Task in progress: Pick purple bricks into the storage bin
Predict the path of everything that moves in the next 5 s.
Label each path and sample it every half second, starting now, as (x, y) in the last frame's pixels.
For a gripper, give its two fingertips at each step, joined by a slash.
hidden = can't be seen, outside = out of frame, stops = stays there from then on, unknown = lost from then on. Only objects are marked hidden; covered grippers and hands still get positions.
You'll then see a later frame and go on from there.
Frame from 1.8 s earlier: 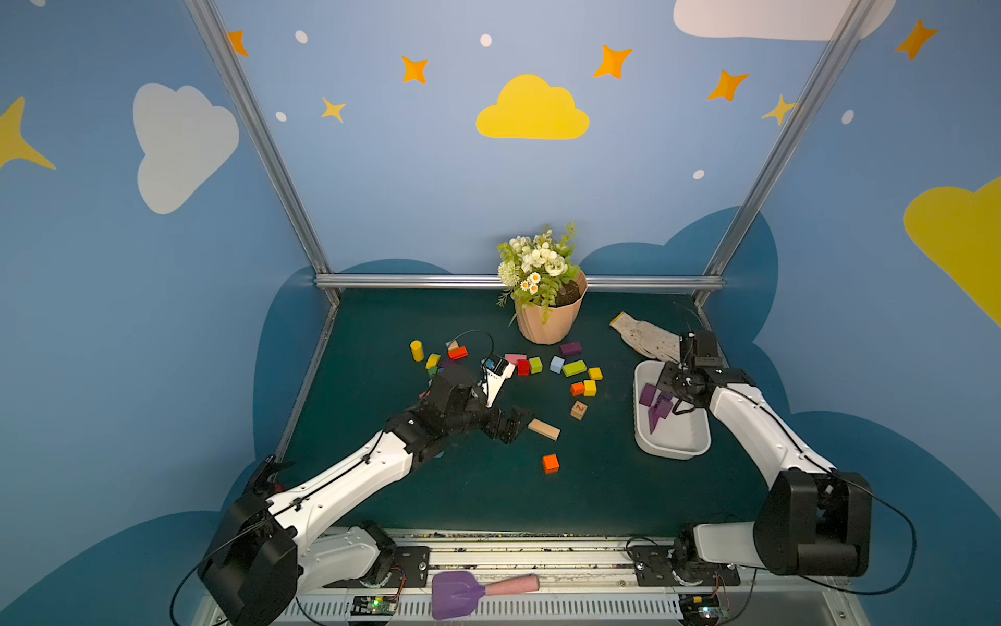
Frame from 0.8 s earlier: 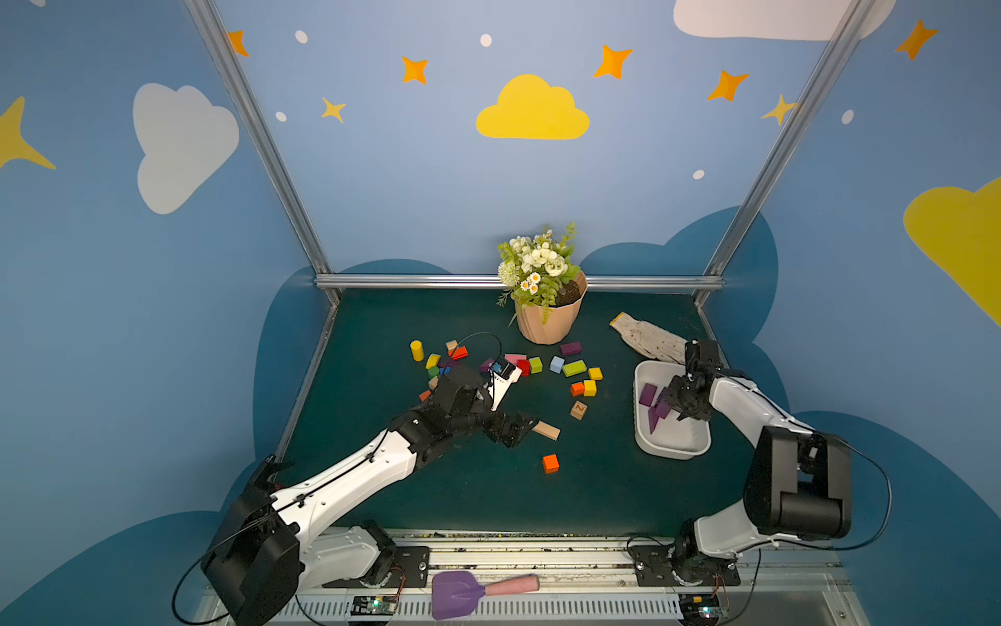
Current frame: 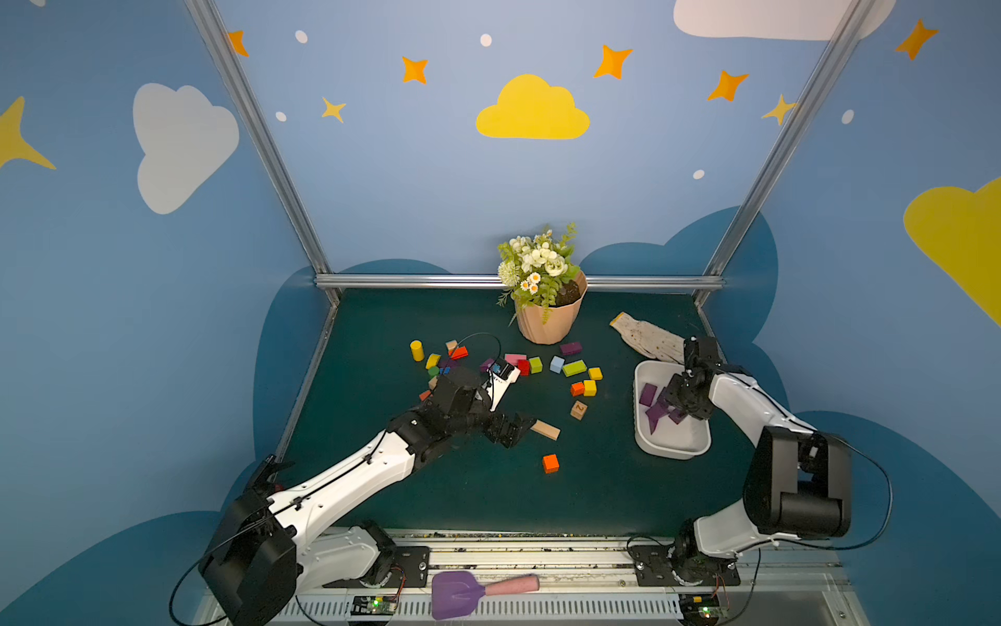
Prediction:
right gripper: (676, 412)/(663, 398) (650, 375)/(641, 362) (618, 357)/(609, 343) (602, 350)/(592, 335) (595, 348)/(585, 332) (589, 349)/(579, 333) (584, 355)/(575, 339) (583, 364)/(573, 348) (576, 368)/(567, 352) (570, 370)/(561, 356) (567, 371)/(557, 357)

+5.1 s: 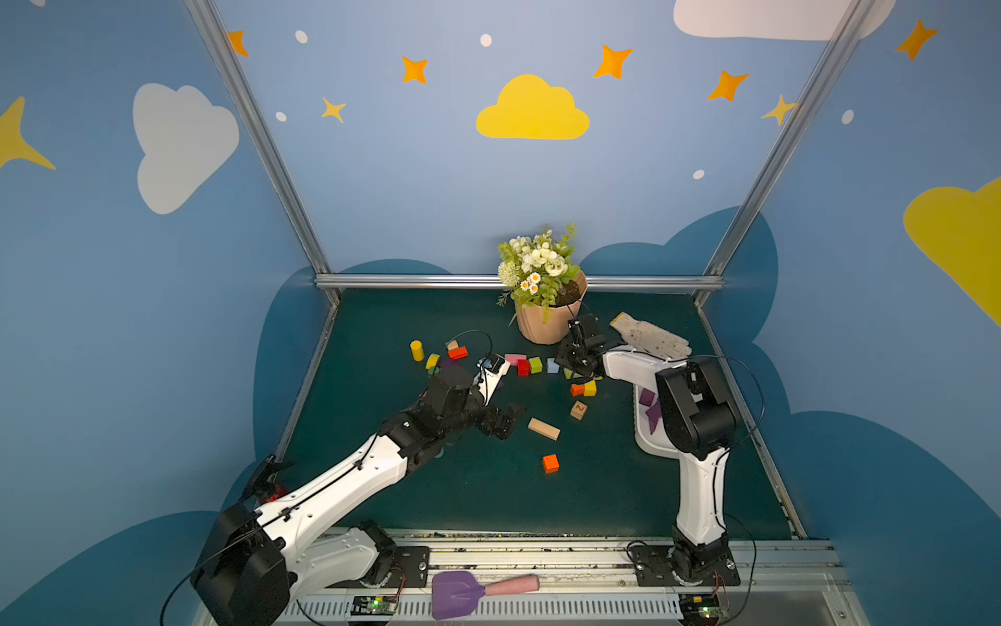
left gripper: (508, 434)/(522, 408) (508, 434)/(522, 408) (508, 434)/(522, 408) (508, 434)/(522, 408) (508, 434)/(522, 408) (508, 434)/(522, 408) (508, 434)/(522, 408) (507, 430)/(519, 404) (502, 423)/(511, 396) (488, 407)/(493, 380) (474, 390)/(477, 365)
right gripper: (566, 371)/(557, 357) (566, 372)/(555, 360) (566, 372)/(555, 360) (563, 371)/(555, 362) (563, 369)/(555, 362) (566, 372)/(558, 363) (569, 367)/(562, 358) (585, 366)/(578, 356) (613, 369)/(607, 358) (638, 390)/(632, 379) (663, 401)/(657, 390)

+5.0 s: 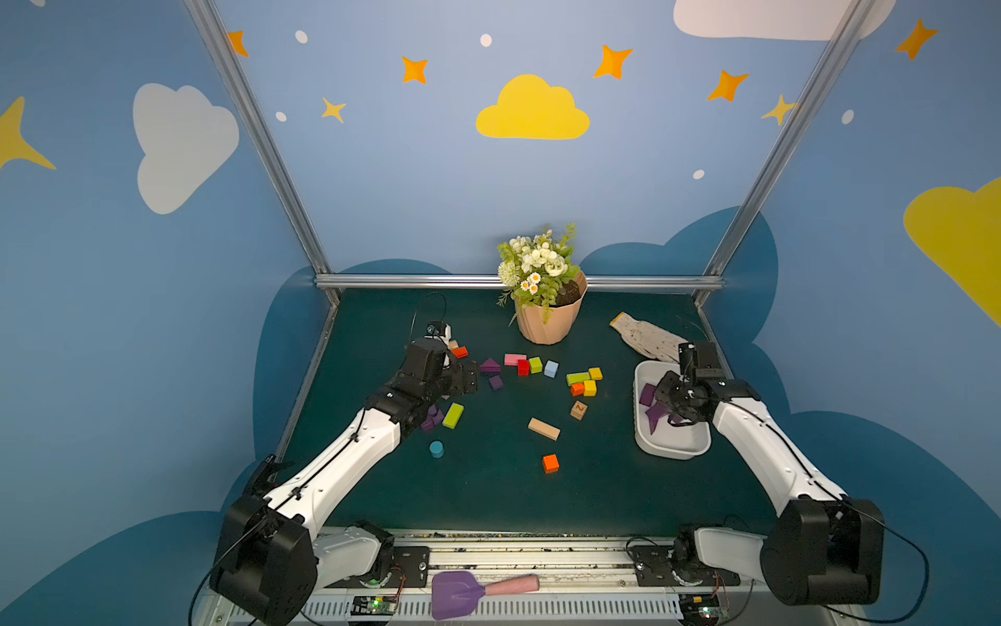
left gripper: (474, 390)/(477, 365) (470, 389)/(472, 365) (469, 388)/(470, 365) (469, 388)/(469, 365) (470, 387)/(469, 363) (468, 386)/(467, 363) (470, 383)/(470, 362) (478, 384)/(478, 363) (470, 392)/(467, 370) (456, 398)/(450, 375) (439, 393)/(435, 371)
right gripper: (663, 401)/(657, 390) (675, 407)/(667, 396) (679, 408)/(670, 396) (680, 407)/(668, 393) (665, 394)/(655, 380) (624, 395)/(618, 376) (582, 403)/(580, 381) (558, 416)/(555, 394) (538, 421)/(532, 400) (518, 417)/(511, 398) (508, 413)/(500, 394)

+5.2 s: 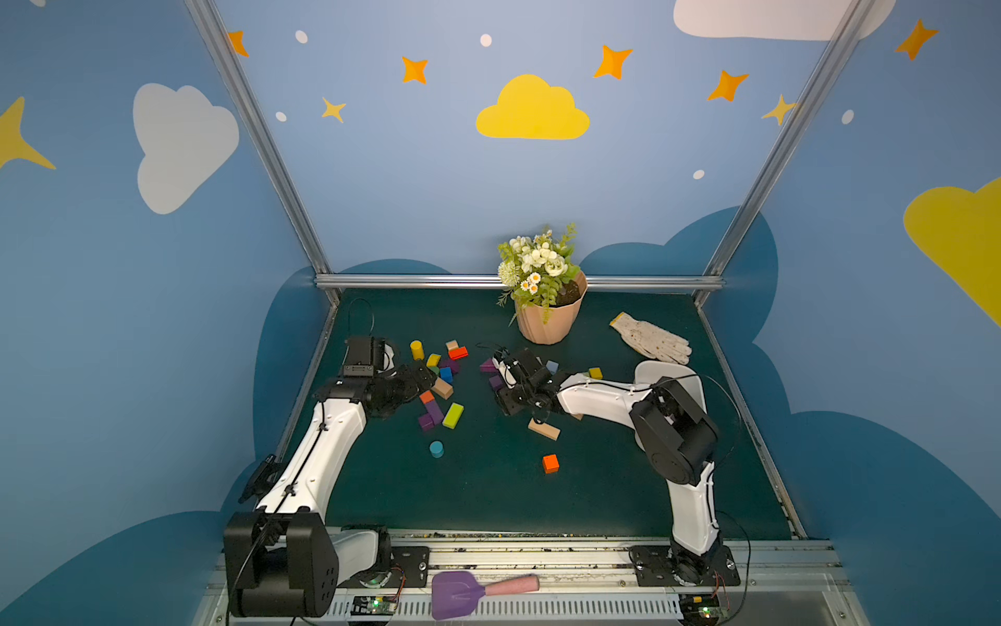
small purple cube: (496, 382) (496, 382) hidden hidden hidden hidden hidden hidden hidden (668, 391) (667, 391)
left gripper: (432, 388)/(429, 368) (422, 387)/(420, 366) (421, 387)/(419, 366) (422, 387)/(420, 366) (434, 389)/(430, 368) (448, 393)/(441, 371) (460, 396)/(453, 375) (465, 403)/(461, 382) (467, 413)/(465, 390) (471, 422)/(472, 396) (473, 426)/(477, 398)
right gripper: (505, 412)/(497, 393) (497, 408)/(489, 389) (498, 401)/(490, 387) (499, 398)/(491, 387) (507, 401)/(500, 389) (518, 406)/(512, 393) (545, 400)/(541, 386) (588, 391)/(585, 377) (632, 393)/(629, 379) (661, 398)/(656, 385) (668, 398)/(661, 385)

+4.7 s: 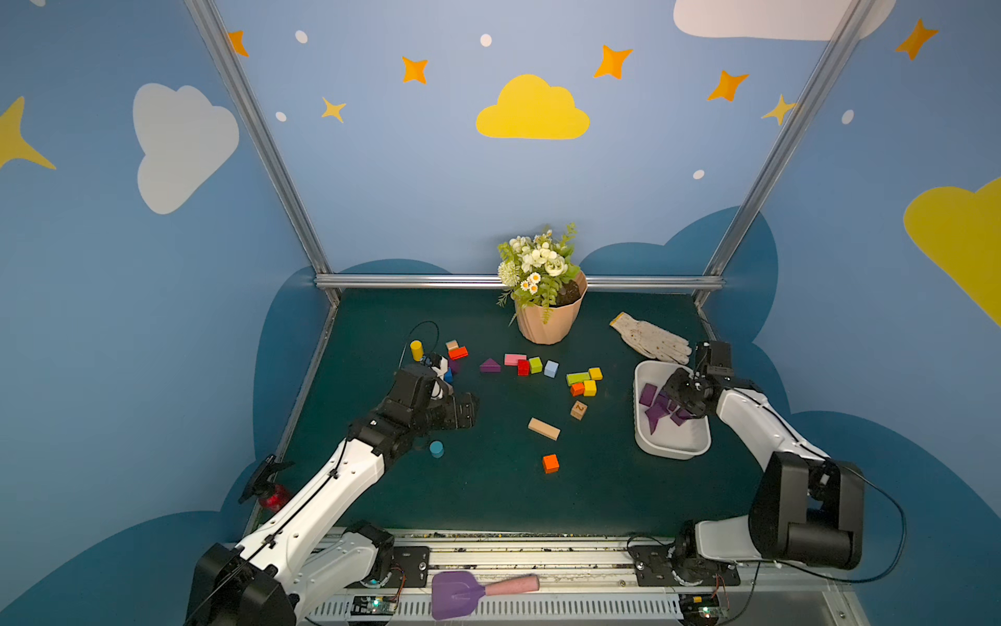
left gripper: (472, 426)/(475, 398) (473, 427)/(477, 398) (474, 427)/(478, 399) (472, 425)/(476, 397) (470, 423)/(473, 394) (468, 416)/(466, 387) (462, 410)/(458, 381) (450, 401)/(443, 374) (443, 396)/(436, 370) stops
right gripper: (669, 399)/(663, 387) (668, 397)/(659, 384) (663, 395)/(653, 380) (648, 387)/(642, 372) (631, 385)/(628, 366) (598, 396)/(597, 375) (561, 404)/(556, 385) (531, 402)/(519, 388) (512, 398)/(497, 387) (503, 394)/(486, 383) (499, 387)/(482, 376)

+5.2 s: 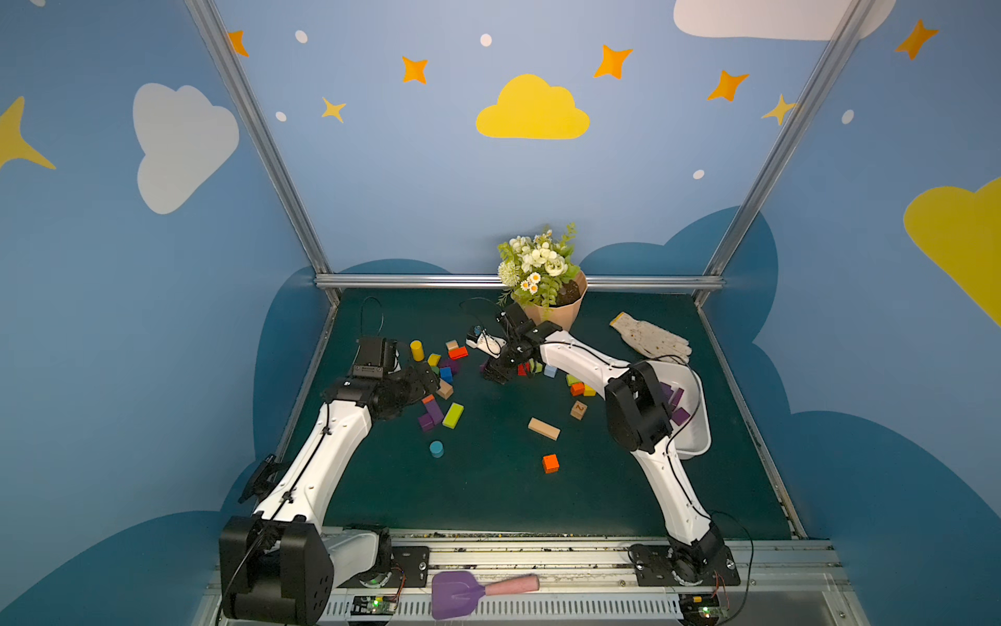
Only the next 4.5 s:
purple triangular brick: (490, 366) hidden hidden (483, 383) (481, 387) (480, 388) hidden hidden hidden hidden
right gripper: (497, 383)/(482, 372) (496, 380)/(480, 369) (495, 389)/(479, 377) (497, 394)/(481, 382) (496, 397)/(481, 386) (490, 404)/(474, 393) stops

